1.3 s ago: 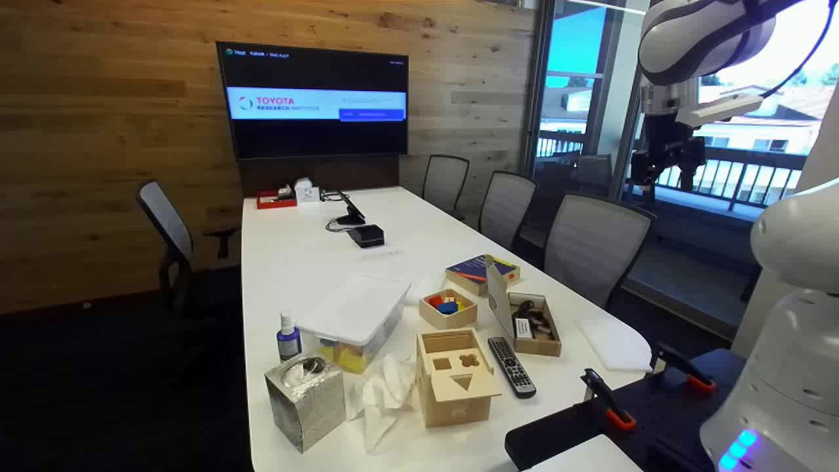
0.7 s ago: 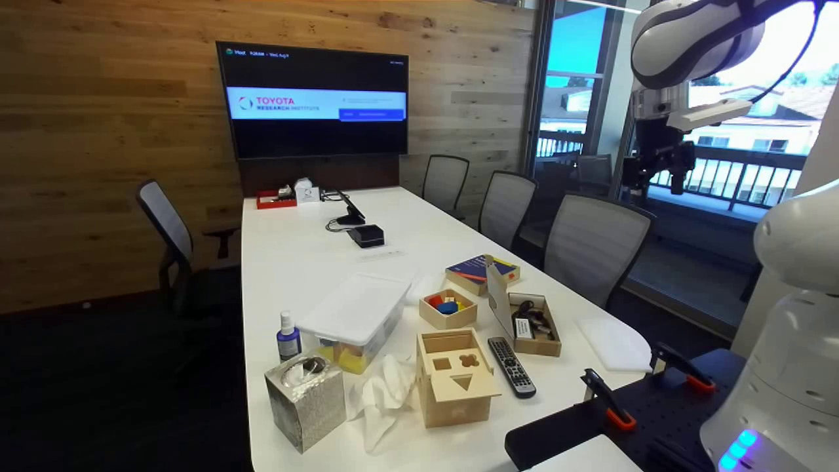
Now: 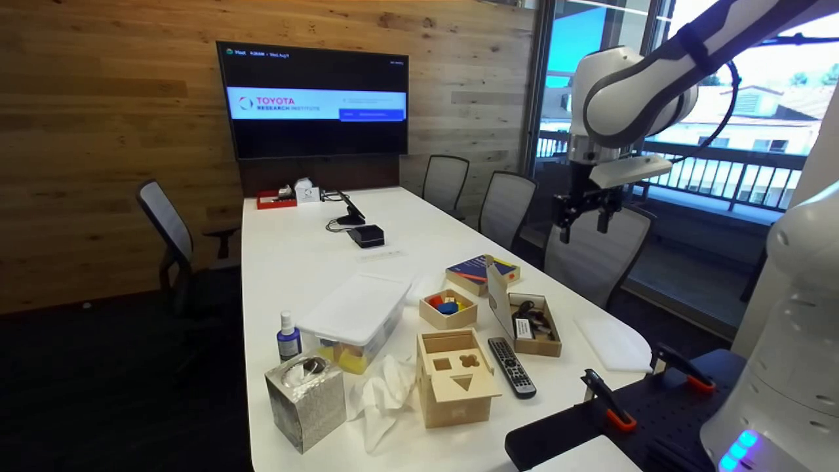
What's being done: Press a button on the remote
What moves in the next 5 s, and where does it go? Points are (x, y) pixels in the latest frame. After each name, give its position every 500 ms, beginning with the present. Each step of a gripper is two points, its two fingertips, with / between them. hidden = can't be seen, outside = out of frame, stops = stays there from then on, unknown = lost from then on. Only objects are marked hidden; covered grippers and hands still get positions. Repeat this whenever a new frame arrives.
gripper: (598, 232)/(564, 241) (559, 259)/(528, 267) (546, 286)/(520, 292) (529, 318)/(521, 320) (519, 335)/(519, 335) (515, 347)/(514, 347) (515, 357)/(514, 357) stops

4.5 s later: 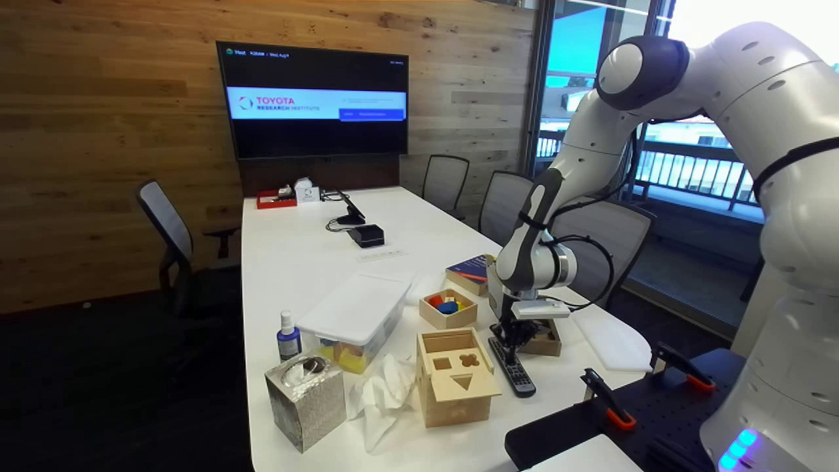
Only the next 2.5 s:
gripper: (510, 359)/(510, 359) (509, 359)/(509, 359) (509, 359)/(509, 359) (510, 357)/(510, 357) (510, 325)/(509, 325) (514, 280)/(502, 283)

